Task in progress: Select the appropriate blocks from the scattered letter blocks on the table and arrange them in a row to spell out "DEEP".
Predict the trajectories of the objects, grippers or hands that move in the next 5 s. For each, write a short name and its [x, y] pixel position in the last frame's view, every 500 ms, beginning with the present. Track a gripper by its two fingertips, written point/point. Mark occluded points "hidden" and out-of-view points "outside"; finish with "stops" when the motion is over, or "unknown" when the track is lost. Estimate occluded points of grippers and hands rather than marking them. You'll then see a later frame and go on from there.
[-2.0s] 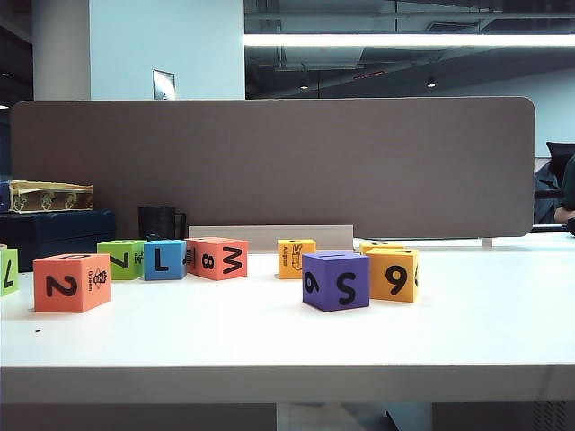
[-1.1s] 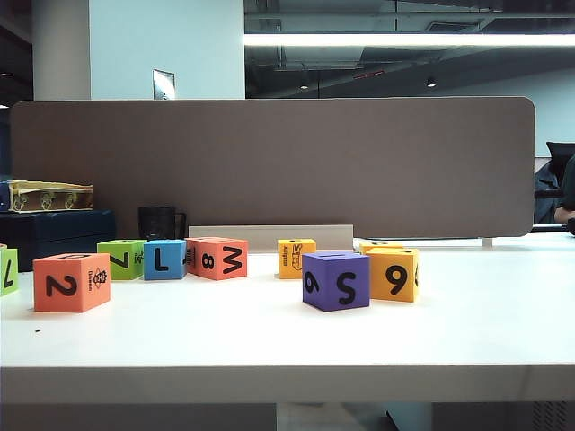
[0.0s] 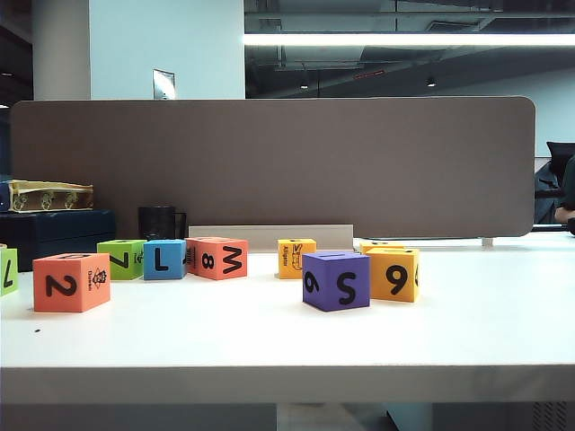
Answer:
robot's left gripper: outside outside outside [29, 87]/[29, 87] [46, 45]/[46, 45] [74, 123]/[75, 123] [95, 156]/[95, 156] [103, 147]/[103, 147] [115, 141]/[116, 141] [129, 200]/[129, 200] [116, 200]/[117, 200]
robot's right gripper: outside outside [549, 10]/[549, 10] [464, 52]/[464, 52] [392, 46]/[392, 46] [363, 64]/[363, 64] [342, 85]/[342, 85] [331, 89]/[331, 89] [331, 90]/[331, 90] [343, 95]/[343, 95] [335, 89]/[335, 89]

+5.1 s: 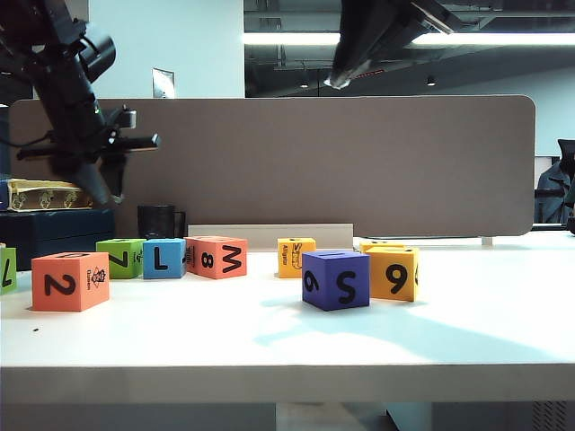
green block with 7: [122, 260] [122, 260] [122, 260] [121, 259] [118, 254] [126, 240] [150, 235] [162, 266] [179, 275] [184, 277] [185, 277]
robot's left gripper: [105, 204]/[120, 203] [92, 239]/[128, 238] [95, 240]/[141, 237] [93, 247]/[137, 246] [98, 251]/[132, 251] [98, 216]/[132, 214] [147, 226]/[184, 219] [142, 259]/[184, 257] [155, 272]/[198, 269] [154, 272]/[211, 267] [183, 210]/[233, 202]
robot's right gripper: [329, 86]/[329, 86] [269, 60]/[269, 60] [273, 62]/[273, 62] [273, 62]/[273, 62] [274, 64]/[274, 64] [280, 66]/[280, 66] [285, 69]/[285, 69] [288, 71]/[288, 71] [289, 71]/[289, 71] [290, 72]/[290, 72] [313, 79]/[313, 79]

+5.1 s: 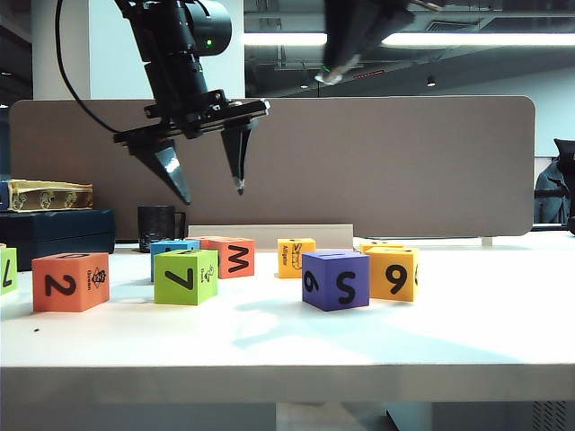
yellow alligator block: [296, 259] [296, 259] [296, 259] [295, 257] [292, 254] [289, 252] [270, 206] [251, 226] [255, 237] [252, 253] [253, 269]
robot's left gripper: [191, 204]/[240, 194] [265, 188]/[306, 176] [267, 240]/[308, 231] [272, 240]/[318, 229] [271, 256]/[315, 246] [274, 248]/[306, 242] [254, 196]/[288, 191] [231, 222]/[269, 219] [236, 234]/[276, 230] [233, 245]/[274, 241] [237, 265]/[280, 260]
robot's right gripper: [331, 84]/[331, 84] [407, 101]/[407, 101] [417, 104]/[417, 104] [416, 104]/[416, 104] [416, 103]/[416, 103] [415, 103]/[415, 103] [415, 103]/[415, 103] [416, 104]/[416, 104] [418, 105]/[418, 105] [420, 107]/[420, 107] [424, 111]/[424, 111]

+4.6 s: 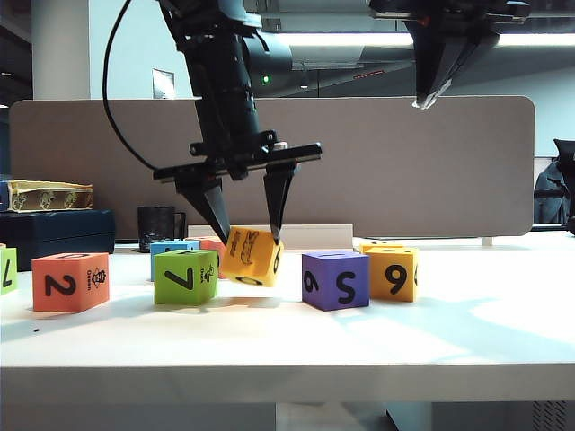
yellow alligator block: [252, 256] [253, 274] [252, 279] stops
purple block with S: [335, 281] [335, 281] [335, 281] [335, 281] [335, 281] [335, 281] [341, 281] [371, 284] [388, 286] stops
robot's left gripper: [234, 251]/[276, 247] [232, 268]/[281, 263] [220, 257]/[276, 251] [255, 193]/[298, 187] [298, 248]/[302, 247] [295, 252]/[297, 252] [295, 256]/[297, 256] [349, 264]/[352, 264] [337, 178]/[367, 177] [350, 216]/[412, 204] [356, 236]/[416, 224]
robot's right gripper: [421, 108]/[421, 108] [424, 111]/[424, 111] [425, 111]/[425, 111] [426, 112]/[426, 112] [446, 97]/[446, 97] [491, 42]/[491, 42] [496, 45]/[496, 45] [497, 45]/[497, 45] [497, 45]/[497, 45] [516, 36]/[516, 36] [521, 29]/[521, 29]

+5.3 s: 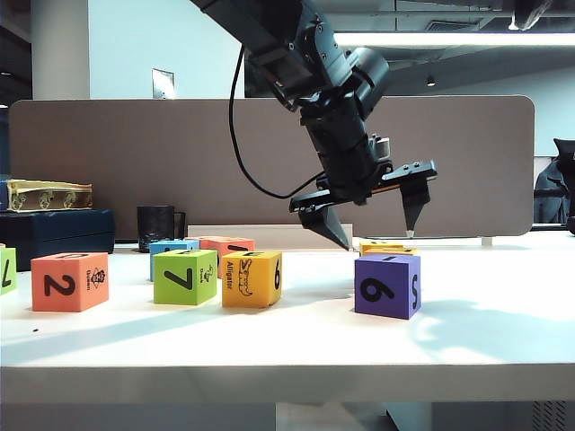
yellow block with 3: [382, 262] [382, 262] [381, 259] [373, 244] [346, 199] [313, 185] [318, 211] [321, 256] [317, 261] [314, 264] [306, 267]
robot's left gripper: [351, 246]/[410, 235] [360, 247]/[396, 241] [363, 252]/[399, 245] [359, 243]/[387, 239] [334, 180]/[359, 174] [294, 179]/[318, 170] [303, 199]/[329, 189] [305, 245]/[332, 234] [302, 250]/[328, 241] [298, 252]/[327, 242] [290, 255]/[335, 240]

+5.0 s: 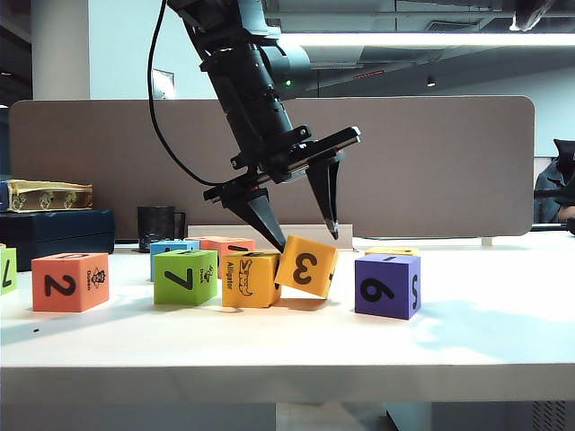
yellow block with 3: [306, 267] [305, 278] [301, 281] stops
robot's left gripper: [290, 255]/[335, 240] [285, 261]/[333, 250] [272, 252]/[319, 247] [250, 185]/[290, 182] [180, 188]/[204, 187] [110, 193]/[130, 194] [48, 219]/[95, 235] [39, 238]/[99, 250] [54, 257]/[110, 262] [65, 257]/[105, 261] [76, 261]/[118, 262]
robot's right gripper: [523, 30]/[523, 30] [523, 30]/[523, 30] [522, 30]/[522, 29] [505, 30]/[505, 30] [468, 42]/[468, 42] [400, 106]/[400, 106] [373, 103]/[373, 103] [373, 103]/[373, 103] [374, 103]/[374, 103] stops

